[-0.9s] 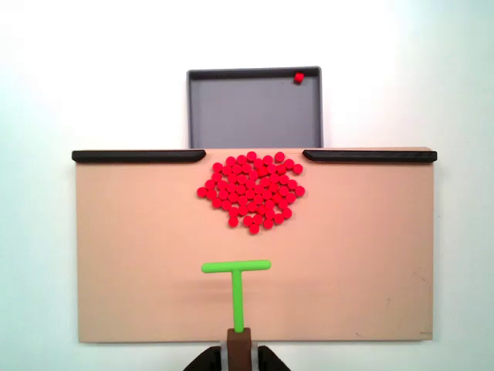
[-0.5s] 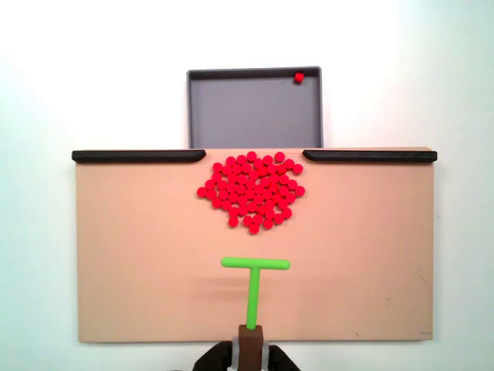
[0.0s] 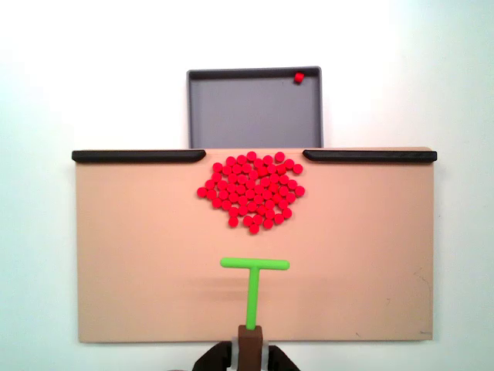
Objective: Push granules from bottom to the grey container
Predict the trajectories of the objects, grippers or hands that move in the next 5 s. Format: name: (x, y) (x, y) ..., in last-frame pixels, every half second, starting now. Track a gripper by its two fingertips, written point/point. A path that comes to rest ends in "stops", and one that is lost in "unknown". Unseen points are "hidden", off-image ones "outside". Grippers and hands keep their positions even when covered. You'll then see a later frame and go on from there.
green T-shaped pusher with brown handle: (252, 311) (254, 313) (258, 315) (261, 318) (266, 315) (264, 304) (262, 296) (259, 279) (256, 261) (255, 239) (257, 224)
red granules: (252, 189) (252, 189) (252, 189) (252, 189) (252, 189) (252, 189) (252, 189) (252, 186) (252, 183) (252, 169) (251, 156)
black robot gripper: (235, 341)/(266, 345) (237, 342)/(268, 345) (242, 344)/(272, 346) (244, 348)/(274, 351) (252, 342)/(279, 345) (251, 329)/(277, 330) (250, 321)/(275, 321) (247, 303)/(272, 302) (244, 284)/(270, 284) (245, 262)/(269, 261) (246, 247)/(271, 247)

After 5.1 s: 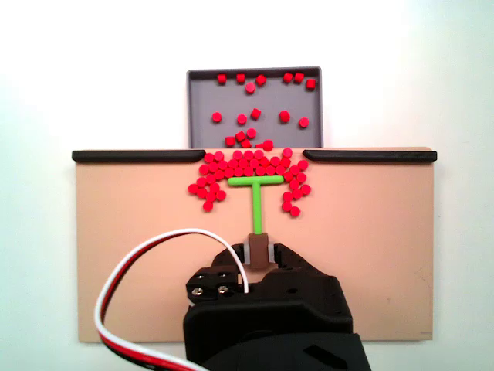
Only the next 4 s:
green T-shaped pusher with brown handle: (258, 221) (258, 215) (259, 206) (261, 194) (263, 210) (259, 239) (256, 268) (257, 278) (263, 278)
red granules: (251, 154) (250, 148) (249, 141) stops
black robot gripper: (246, 244)/(272, 244) (247, 238)/(272, 237) (248, 229)/(272, 229) (249, 216)/(274, 216) (249, 233)/(275, 235) (245, 263)/(272, 265) (241, 293)/(270, 295) (242, 305)/(272, 307) (248, 305)/(278, 307)

